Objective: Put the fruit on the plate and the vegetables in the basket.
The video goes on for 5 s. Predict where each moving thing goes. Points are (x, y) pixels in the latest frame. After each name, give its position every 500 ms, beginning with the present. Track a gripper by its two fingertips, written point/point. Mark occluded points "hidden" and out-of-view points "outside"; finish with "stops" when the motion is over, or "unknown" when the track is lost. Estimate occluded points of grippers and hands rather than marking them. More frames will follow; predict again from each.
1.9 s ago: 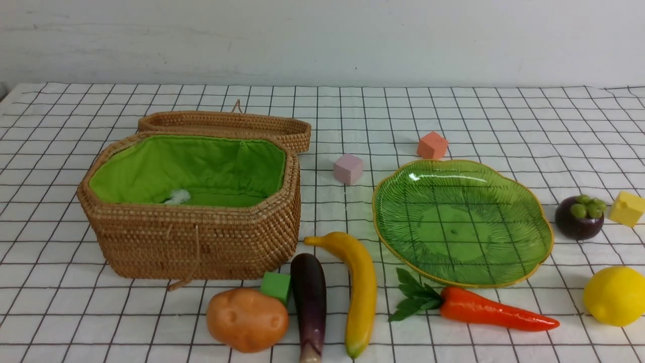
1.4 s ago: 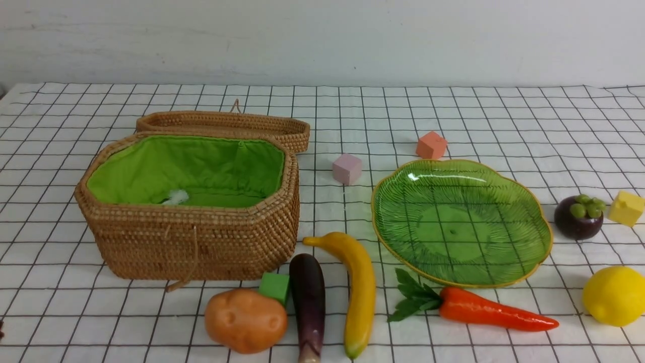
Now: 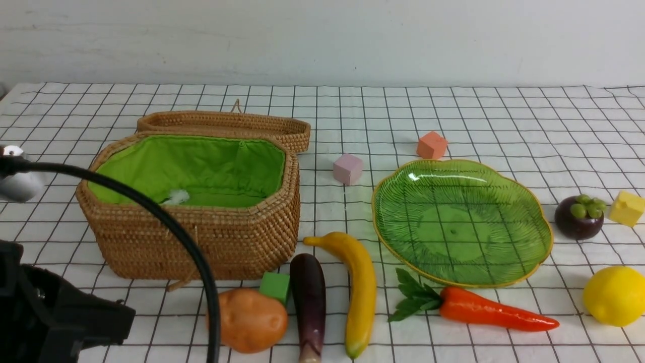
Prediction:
brown potato: (247, 320) (247, 320) (247, 320) (247, 320) (247, 320) (240, 332) (237, 346) (214, 338) (192, 330) (168, 195) (174, 134)
robot's left gripper: (123, 324)/(123, 324) (155, 343)/(155, 343) (186, 326)/(186, 326) (222, 318)/(222, 339) (259, 288)/(253, 349) (254, 307)/outside (251, 325)/outside (243, 337)/outside (219, 325)/outside (171, 127)/(183, 181) (191, 104)/(206, 154)

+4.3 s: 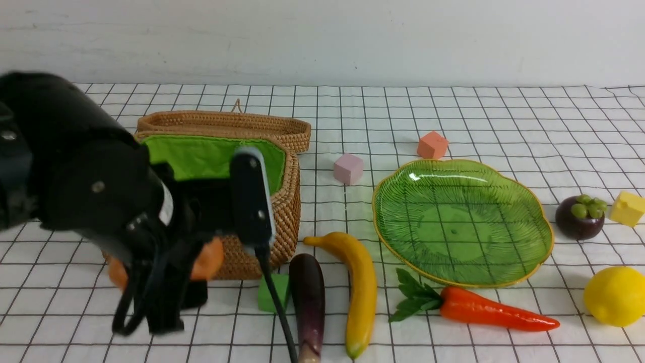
brown potato: (166, 265) (170, 134) (179, 134) (192, 139) (195, 185) (208, 211) hidden hidden (211, 211) hidden hidden
purple eggplant: (309, 306) (309, 306) (309, 306) (309, 306) (309, 306) (309, 306) (309, 306) (309, 306) hidden hidden (286, 185)
robot's left gripper: (186, 234)/(192, 293) (185, 108)/(198, 156) (189, 98)/(206, 154) (179, 109)/(210, 155) (170, 109)/(215, 145) (205, 204)/(233, 213) (271, 322)/(286, 326) (299, 329)/(346, 339) (295, 362)/outside (297, 362)/outside (281, 293)/(297, 312)

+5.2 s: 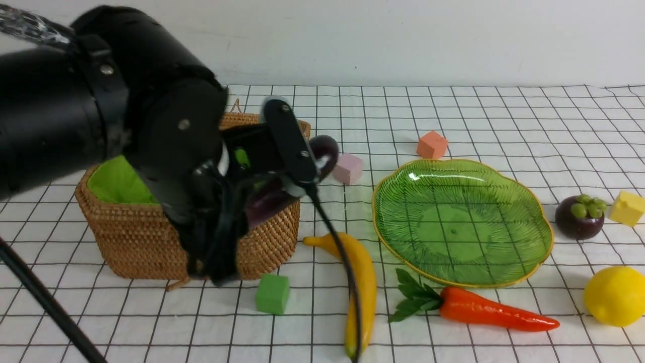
purple eggplant: (286, 185) (255, 194) (230, 202) hidden hidden (234, 206) hidden (234, 206) stops
yellow banana: (356, 286) (356, 286) (356, 286) (356, 286) (356, 288) (367, 275) (419, 204) (475, 209) (481, 223) (487, 223) (487, 223)
robot's left gripper: (214, 219)/(220, 240) (153, 139)/(157, 162) (143, 143)/(153, 192) (315, 259)/(315, 259) (345, 314)/(380, 334) (339, 307)/(363, 319) (429, 189)/(457, 203) (464, 212)/(490, 229) (419, 172)/(459, 195) (309, 102)/(309, 102) (120, 306)/(120, 306)
robot's right gripper: outside outside outside outside outside outside outside outside outside (628, 278)/outside (537, 303)/(550, 289)

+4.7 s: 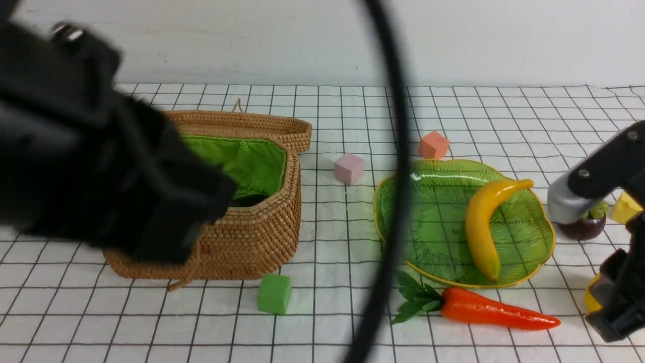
orange carrot with green leaves: (474, 307) (474, 307) (456, 293) (365, 226) (274, 159) (193, 114) (198, 172) (210, 172) stops
robot's left gripper: (220, 197)/(220, 197) (104, 340)/(104, 340) (103, 342)/(103, 342) (100, 345)/(100, 345) (40, 269)/(40, 269) outside (15, 271)/(15, 271) (117, 321)/(117, 321) (123, 336)/(123, 336) stops
robot's right gripper: (597, 298)/(616, 280) (517, 319)/(528, 298) (496, 340)/(508, 306) (490, 352)/(494, 334) (392, 289)/(402, 269) (217, 162)/(231, 145) (221, 141)/(253, 104) (503, 143)/(505, 142) (596, 273)/outside (591, 293)/outside (591, 294)/outside

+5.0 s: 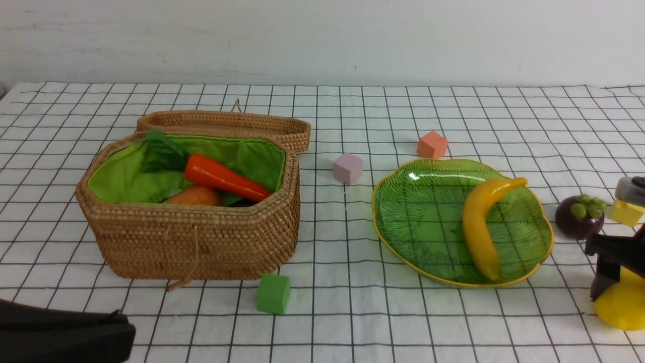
yellow lemon: (625, 298) (539, 207) (428, 210) (429, 198) (422, 191) (428, 193) (427, 192) (424, 191) stops
dark purple mangosteen: (579, 217) (579, 217) (579, 217) (579, 217) (579, 217) (582, 218) (590, 203) (516, 216) (452, 225) (443, 222) (443, 221)
robot's left gripper: (123, 334)/(123, 335) (126, 322)/(126, 323) (128, 315)/(128, 316) (131, 302)/(132, 303) (137, 252)/(138, 254) (137, 253)/(138, 255) (138, 256)/(140, 258) (120, 256)/(122, 258) (104, 279)/(107, 282) (35, 343)/(35, 343) outside
robot's right gripper: (591, 294)/outside (500, 196)/(546, 204) (405, 199)/(449, 194) (520, 168)/(562, 161) (568, 193)/(618, 205) (555, 209)/(602, 221) (556, 218)/(599, 226) (443, 201)/(485, 197) (433, 223)/(482, 215) (577, 235)/(600, 232) outside

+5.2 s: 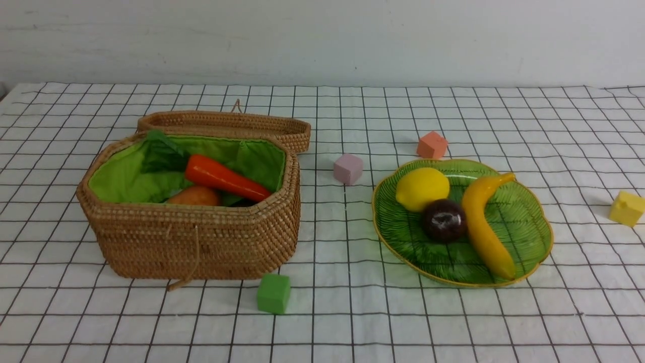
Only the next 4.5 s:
robot's left gripper: outside outside outside outside outside (59, 355)/(60, 355) outside stops

